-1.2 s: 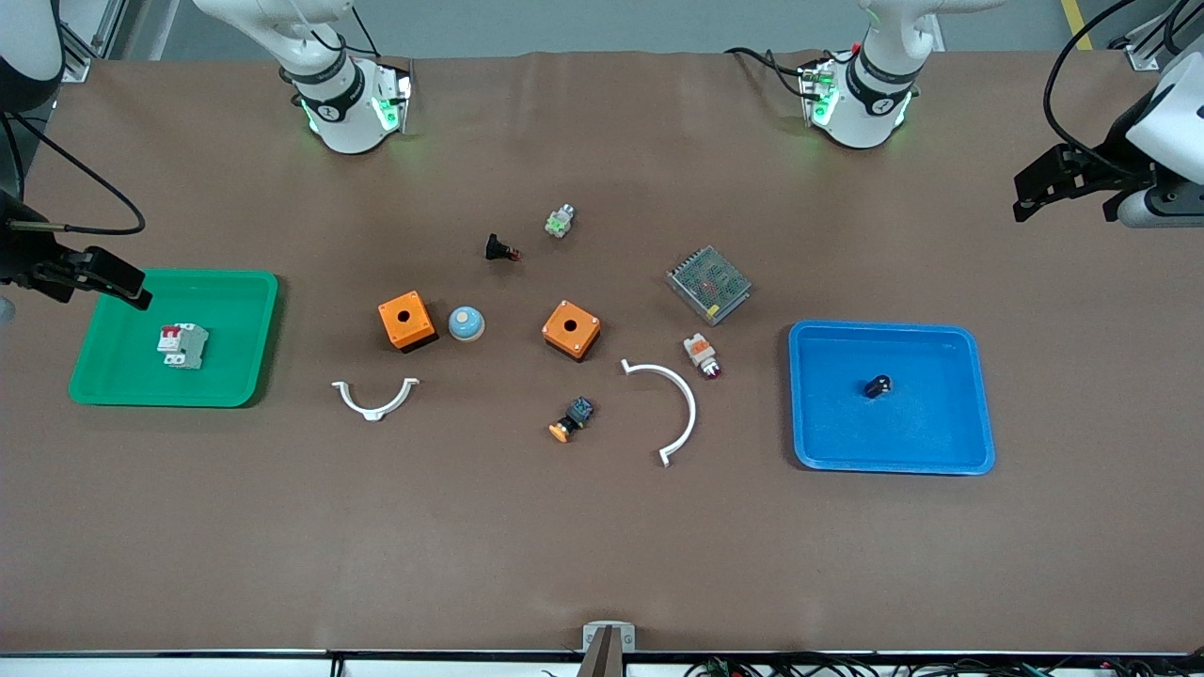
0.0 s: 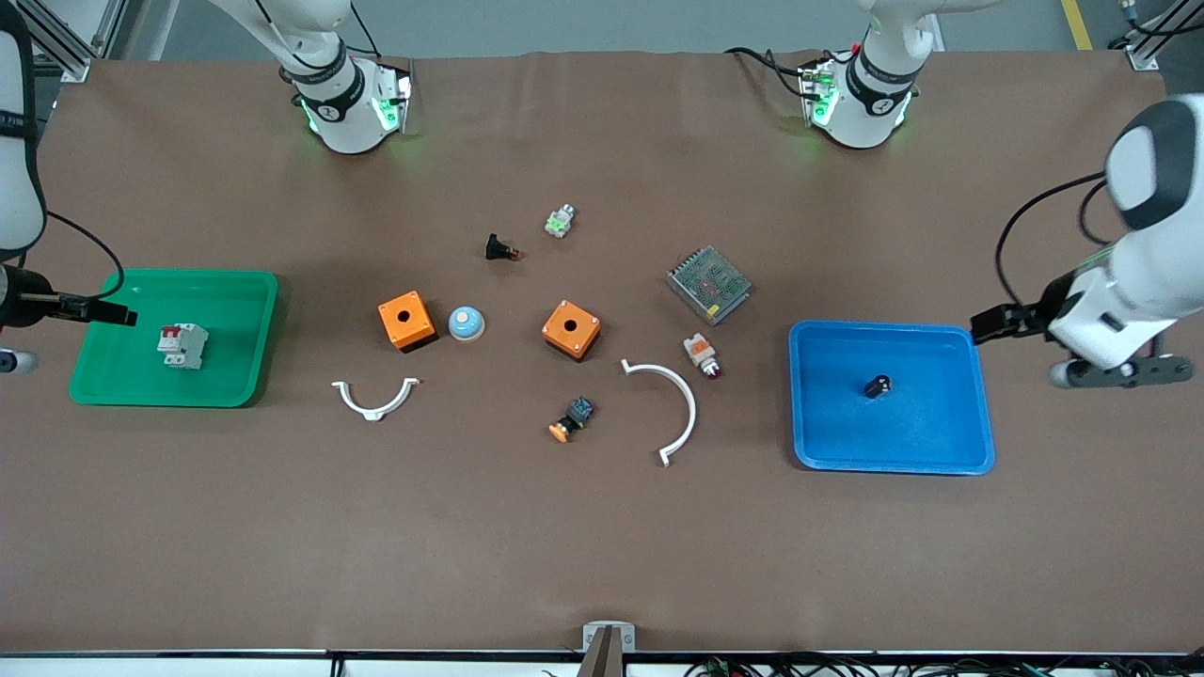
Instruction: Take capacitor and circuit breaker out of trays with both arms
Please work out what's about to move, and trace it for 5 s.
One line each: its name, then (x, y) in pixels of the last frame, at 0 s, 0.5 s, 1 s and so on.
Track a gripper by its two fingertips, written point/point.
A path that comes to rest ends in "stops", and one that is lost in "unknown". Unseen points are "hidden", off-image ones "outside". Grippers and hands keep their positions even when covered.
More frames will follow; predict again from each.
white circuit breaker with red switch: (183, 346) (183, 346) (183, 346) (182, 347) (173, 347) (181, 342) (253, 343) (331, 355) (410, 367) (471, 378) (475, 381)
small black capacitor: (877, 385) (877, 385) (877, 385) (879, 388) (861, 385) (816, 367) hidden hidden hidden hidden hidden
robot's left gripper: (978, 338)/(1044, 334) (915, 364)/(969, 362) (869, 377)/(907, 377) (867, 381)/(892, 381) (872, 395)/(891, 395) (766, 350)/(786, 348) (688, 344)/(706, 339) (632, 367)/(649, 361) (629, 380)/(645, 375) (637, 391)/(653, 385) (633, 409)/(666, 396)
robot's right gripper: (77, 312)/(132, 319) (129, 324)/(177, 330) (159, 332)/(204, 337) (171, 337)/(196, 339) (161, 343)/(182, 344) (138, 337)/(163, 336) (262, 331)/(288, 332) (404, 324)/(428, 327) (450, 359)/(472, 361) (460, 366)/(481, 368) (463, 373)/(484, 375)

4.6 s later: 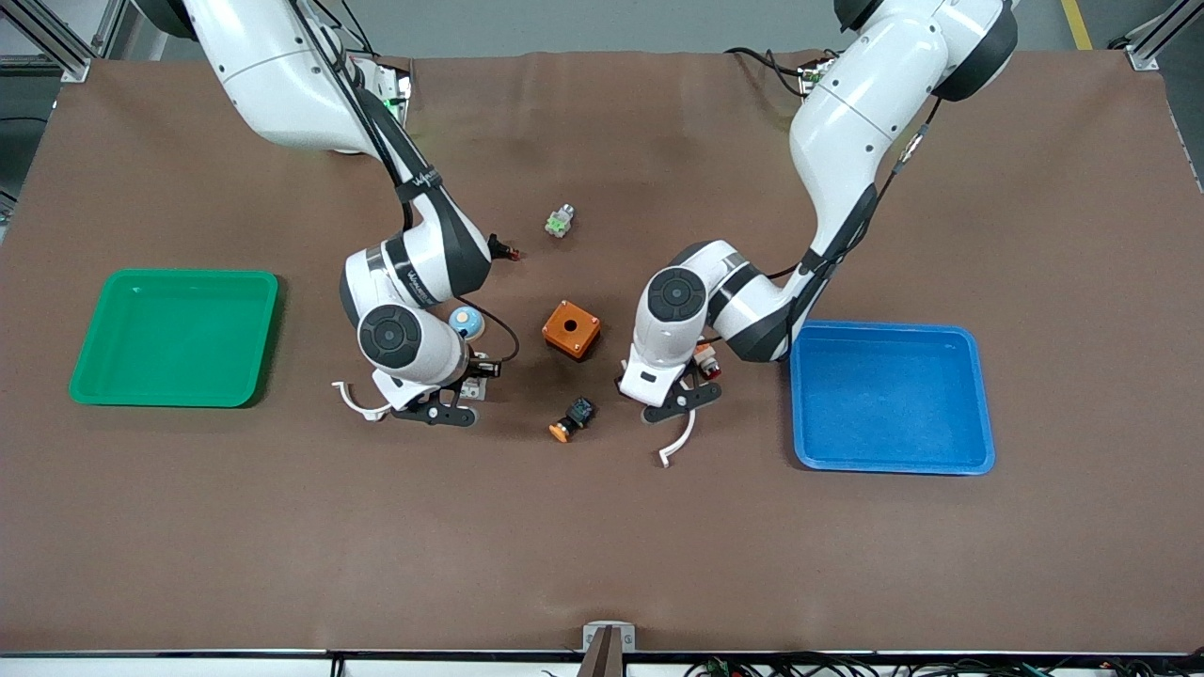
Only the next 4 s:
robot's left gripper: (640, 395)/(656, 389) (631, 417)/(673, 401) (727, 430)/(785, 407) (914, 351)/(990, 333) (1005, 292)/(1084, 280) (1007, 256)/(1084, 243) (1010, 248)/(1087, 238) (1011, 232)/(1091, 225) (1016, 228)/(1097, 220)
robot's right gripper: (461, 369)/(483, 371) (463, 373)/(485, 375) (434, 346)/(486, 352) (320, 243)/(384, 253) (225, 216)/(294, 223) (143, 226)/(211, 232) (96, 236)/(166, 241) (75, 238)/(149, 243) (52, 273)/(129, 278)

